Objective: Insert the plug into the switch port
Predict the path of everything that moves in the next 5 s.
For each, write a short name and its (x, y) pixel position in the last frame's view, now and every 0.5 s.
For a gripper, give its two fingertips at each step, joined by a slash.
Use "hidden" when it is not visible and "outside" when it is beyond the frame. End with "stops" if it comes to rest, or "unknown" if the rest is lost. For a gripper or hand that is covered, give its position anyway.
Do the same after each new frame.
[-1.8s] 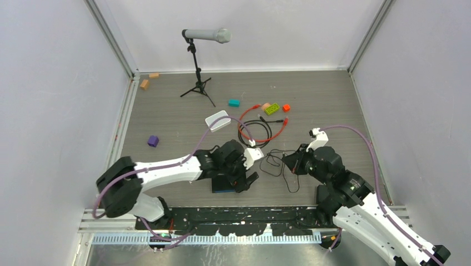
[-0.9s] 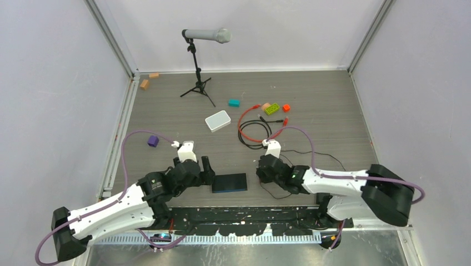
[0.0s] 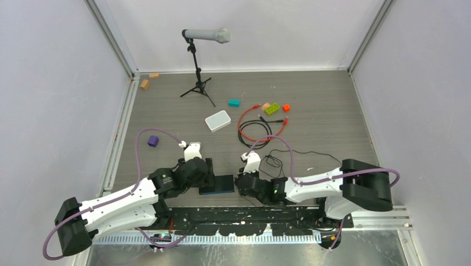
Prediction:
robot's left gripper: (196, 176)/(214, 176) (197, 183)/(215, 183) (199, 181)/(215, 180) (197, 167)/(215, 167) (199, 163)/(218, 164) (198, 162)/(217, 162) (197, 171)/(214, 169) stops
robot's right gripper: (237, 181)/(237, 181) (242, 183)/(242, 183) (236, 183)/(236, 183) (238, 179)/(238, 179) (244, 187)/(244, 187) (247, 187)/(247, 187) (239, 186)/(239, 186) (238, 186)/(238, 186) (239, 184)/(239, 184) (241, 183)/(241, 183) (242, 182)/(242, 182)

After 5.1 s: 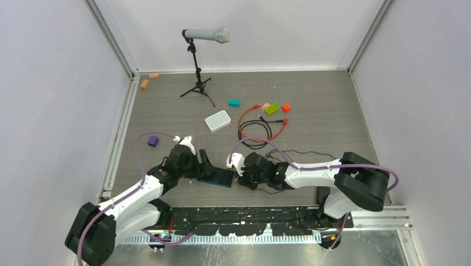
black network switch: (215, 176) (214, 176) (214, 176) (213, 176) (214, 176) (216, 176) (217, 172) (219, 167) stops
robot's left gripper: (199, 170)/(213, 168) (199, 170)/(212, 168) (199, 170)/(211, 168) (199, 169)/(211, 168) (202, 167)/(212, 166) (203, 167)/(213, 167) (199, 169)/(214, 169) (190, 160)/(211, 157) (185, 160)/(206, 156) (187, 161)/(208, 158) (195, 154)/(216, 154)
robot's right gripper: (241, 182)/(241, 182) (237, 182)/(237, 182) (237, 184)/(237, 184) (236, 184)/(236, 184) (236, 184)/(236, 184) (236, 183)/(236, 183) (237, 178)/(237, 178) (238, 163)/(248, 154) (233, 115)/(239, 120) (235, 104)/(234, 112) (241, 102)/(237, 111)

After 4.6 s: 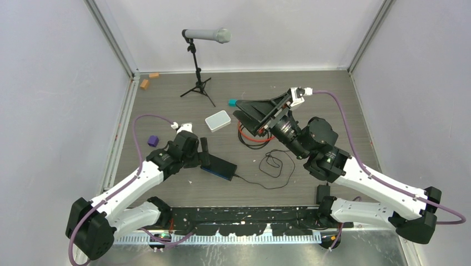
black network switch: (219, 167) (219, 167) (219, 167) (219, 167) (219, 167) (218, 168) (217, 168) (216, 169) (214, 168) (209, 165) (206, 163)
thin black power cable: (288, 168) (288, 168) (288, 168) (288, 168) (288, 168) (287, 164) (286, 156) (285, 153) stops
robot's left gripper: (187, 161)/(209, 158) (202, 150)/(222, 153) (217, 176)/(234, 186) (223, 184)/(237, 192) (227, 182)/(241, 191) (229, 179)/(243, 187) (226, 175)/(241, 184) (221, 163)/(236, 174) (196, 152)/(214, 154) (185, 149)/(204, 147) (194, 132)/(211, 129)
robot's right gripper: (236, 103)/(234, 111) (242, 102)/(238, 111) (250, 106)/(246, 113) (256, 122)/(267, 127) (226, 142)/(231, 143) (211, 155)/(213, 155) (206, 159)/(208, 159) (235, 130)/(238, 130) (238, 172)/(241, 171) (220, 162)/(223, 161) (234, 122)/(239, 122)

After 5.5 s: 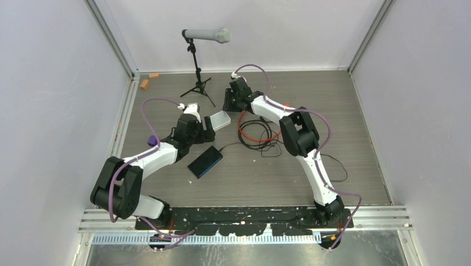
small white box: (218, 120) (218, 120) (218, 121) (217, 122) (217, 122) (219, 123) (222, 124) (226, 127) stops
robot's left gripper: (198, 133)/(213, 132) (199, 137)/(214, 136) (200, 132)/(211, 131) (198, 130)/(208, 130) (191, 129)/(201, 127) (205, 114)/(216, 112) (218, 118)/(227, 117) (221, 117)/(233, 118) (215, 116)/(230, 117) (201, 141)/(216, 143) (195, 147)/(211, 148)
robot's right gripper: (223, 110)/(229, 110) (222, 109)/(227, 109) (228, 121)/(233, 121) (225, 130)/(229, 129) (231, 139)/(235, 139) (242, 150)/(246, 150) (266, 160)/(270, 160) (272, 157)/(282, 157) (286, 125)/(296, 131) (282, 121)/(290, 127) (284, 119)/(286, 120)

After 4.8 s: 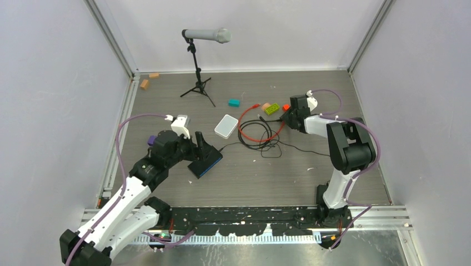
red ethernet cable: (261, 124) (276, 116) (291, 109) (282, 132) (269, 178) (271, 184) (271, 184) (272, 183) (274, 182) (271, 182) (265, 183)
robot's left gripper: (196, 145)/(212, 147) (193, 147)/(209, 148) (191, 144)/(207, 145) (189, 141)/(205, 141) (186, 148)/(202, 147) (187, 152)/(204, 150) (190, 157)/(206, 156) (190, 157)/(206, 156) (193, 154)/(209, 153) (213, 151)/(228, 153) (231, 157)/(244, 165)
robot's right gripper: (282, 118)/(286, 121) (299, 109)/(302, 110) (337, 85)/(340, 87) (297, 95)/(299, 94) (278, 141)/(288, 138) (257, 154)/(268, 150) (242, 192)/(251, 185) (242, 186)/(244, 185) (250, 175)/(251, 175) (249, 181)/(249, 180) (236, 191)/(236, 190)

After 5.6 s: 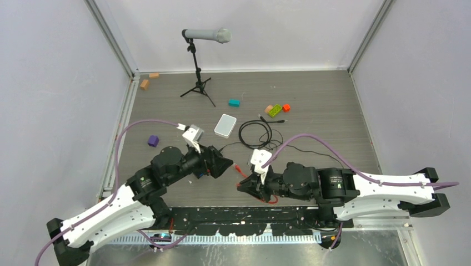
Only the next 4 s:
red ethernet cable: (259, 184) (263, 180) (266, 175) (268, 173) (268, 173) (261, 177) (251, 188) (252, 186) (252, 190)
robot's left gripper: (217, 151)/(232, 160) (187, 154)/(207, 155) (183, 156)/(202, 156) (183, 156)/(203, 156) (184, 156)/(204, 157) (203, 155)/(221, 158) (232, 159)/(243, 169) (219, 153)/(229, 169) (228, 172)/(228, 197)
robot's right gripper: (239, 185)/(239, 184) (243, 184)/(245, 181) (234, 183)/(242, 176) (241, 188)/(247, 183) (249, 186)/(249, 186) (244, 177)/(244, 177) (234, 194)/(234, 194) (240, 196)/(240, 196) (243, 201)/(243, 201)

